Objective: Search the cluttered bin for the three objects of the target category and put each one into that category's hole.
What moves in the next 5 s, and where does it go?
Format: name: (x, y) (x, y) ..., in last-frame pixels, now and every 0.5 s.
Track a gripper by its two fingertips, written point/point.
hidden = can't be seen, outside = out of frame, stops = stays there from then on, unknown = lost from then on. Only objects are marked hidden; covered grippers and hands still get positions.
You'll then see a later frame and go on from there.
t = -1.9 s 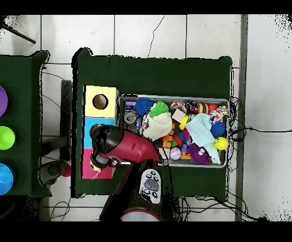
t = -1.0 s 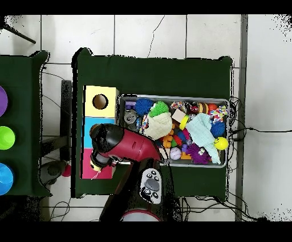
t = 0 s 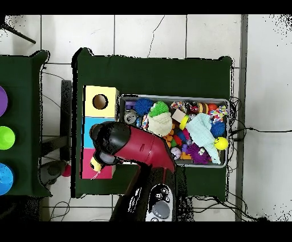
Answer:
gripper: (114, 153)/(115, 153) (112, 155)/(113, 155) (105, 155)/(105, 156) (101, 158)/(102, 158) (105, 158)/(106, 159) (105, 158)/(106, 159) (103, 160)/(104, 160) (95, 163)/(96, 163) (96, 164)/(96, 165) (97, 168)/(98, 169) (97, 168)/(97, 169)

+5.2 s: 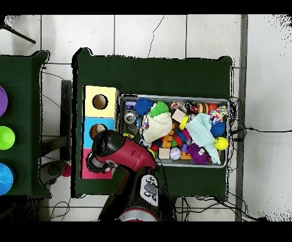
gripper: (97, 168)/(98, 168) (98, 167)/(98, 168) (96, 166)/(99, 168) (95, 163)/(103, 168) (95, 163)/(103, 168) (94, 169)/(102, 174) (93, 171)/(102, 176) (98, 172)/(100, 174) (103, 165)/(103, 165) (106, 157)/(106, 157) (105, 154)/(105, 154)

